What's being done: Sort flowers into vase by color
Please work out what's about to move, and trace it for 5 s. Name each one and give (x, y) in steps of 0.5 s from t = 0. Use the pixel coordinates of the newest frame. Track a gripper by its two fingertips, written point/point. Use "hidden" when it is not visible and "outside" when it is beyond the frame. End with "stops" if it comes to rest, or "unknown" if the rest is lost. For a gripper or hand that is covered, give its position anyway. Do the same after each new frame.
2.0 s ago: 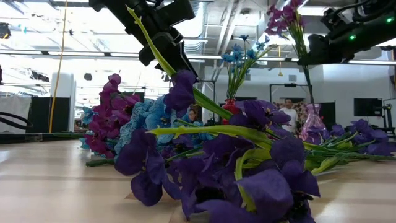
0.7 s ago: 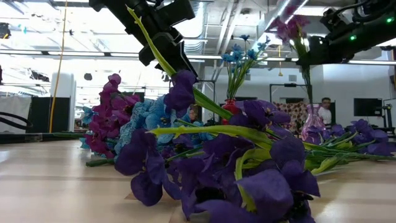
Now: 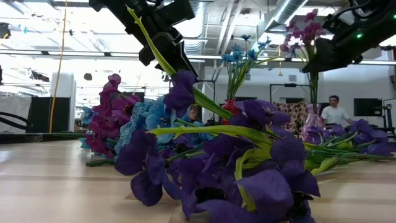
robot's left gripper: (195, 78)/(195, 82) (195, 78)/(194, 83) (192, 81)/(192, 85) (192, 81)/(191, 85) (191, 81)/(192, 84) (175, 100)/(178, 99) (168, 109)/(171, 107) (157, 136)/(158, 138) (152, 142)/(152, 144) (151, 141)/(151, 141) (150, 126)/(150, 126)
robot's right gripper: (302, 71)/(311, 71) (309, 77)/(315, 79) (309, 75)/(313, 77) (312, 67)/(314, 71) (324, 53)/(319, 60) (317, 49)/(312, 58) (307, 58)/(303, 66) (299, 62)/(295, 69) (296, 73)/(293, 78) stops

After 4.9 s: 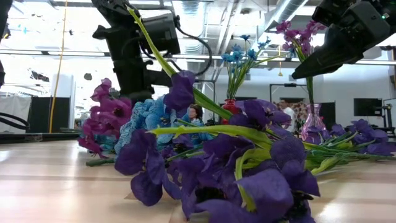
small blue flower bunch: (113, 133) (123, 100) (136, 73) (144, 57) (136, 63) (115, 89) (94, 115) (108, 127) hidden hidden hidden
large magenta flower bunch: (111, 121) (109, 124) (107, 127) (104, 129) stops
robot's left gripper: (148, 133)/(148, 133) (156, 95)/(156, 95) (156, 60)/(156, 60) (167, 38)/(167, 38) (159, 46)/(159, 46) (137, 85)/(136, 85) (128, 110)/(128, 111) (133, 122)/(130, 125) (144, 107)/(142, 111) (158, 102)/(163, 101) (153, 111)/(159, 108)

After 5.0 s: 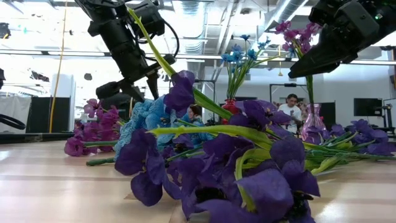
robot's left gripper: (153, 111)/(159, 108) (144, 114)/(150, 111) (142, 114)/(150, 110) (143, 140)/(156, 133) (144, 144)/(156, 139) (133, 146)/(146, 143) (128, 147)/(135, 146) (130, 147)/(130, 147) (139, 113)/(139, 113) (178, 58)/(178, 58) (213, 50)/(213, 50)

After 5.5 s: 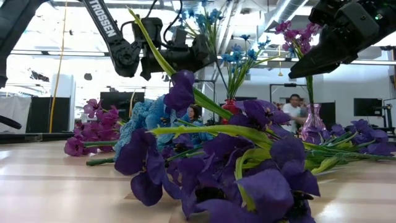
small blue flower bunch: (207, 30) (210, 31) (213, 31) (222, 36) (226, 39) (226, 35) (228, 34) (230, 45) (226, 56) (224, 60) (223, 61)
small blue flower bunch: (241, 66) (241, 66) (241, 66) (241, 67) (242, 68) (241, 68) (240, 68) (238, 68) (235, 68) (233, 67) (231, 66)
red vase: (231, 120) (231, 120) (231, 120) (231, 120) (231, 120) (230, 120) (229, 120) (226, 120) (223, 120) (218, 120) (216, 120)
robot's left gripper: (217, 58)/(217, 58) (218, 59)/(218, 59) (222, 60)/(222, 60) (229, 68)/(229, 68) (231, 69)/(231, 69) (229, 63)/(229, 63) (228, 66)/(228, 66) (228, 76)/(228, 76) (224, 91)/(224, 91) (218, 95)/(218, 95) (216, 95)/(220, 96)

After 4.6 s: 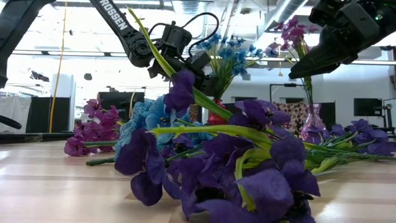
small blue flower bunch: (223, 61) (222, 61) (218, 61) (216, 61) stops
robot's left gripper: (218, 95)/(218, 96) (216, 92)/(220, 93) (211, 87)/(217, 88) (208, 88)/(214, 89) (203, 95)/(211, 98) (200, 86)/(207, 89) (184, 82)/(189, 85) (183, 86)/(187, 83) (184, 89)/(188, 83) (176, 95)/(181, 87) (178, 117)/(183, 113)

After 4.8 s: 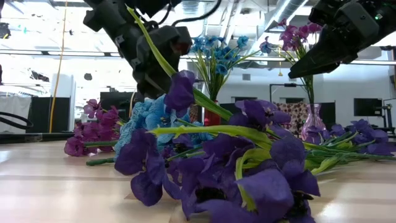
dark purple flower bunch: hidden hidden hidden hidden hidden hidden hidden (205, 71) (141, 35) (90, 7) hidden
robot's left gripper: (183, 114)/(188, 108) (167, 125)/(172, 120) (154, 135)/(159, 135) (151, 149)/(155, 152) (158, 145)/(163, 147) (162, 145)/(163, 146) (170, 121)/(170, 121) (175, 73)/(175, 73) (162, 19)/(162, 19) outside outside

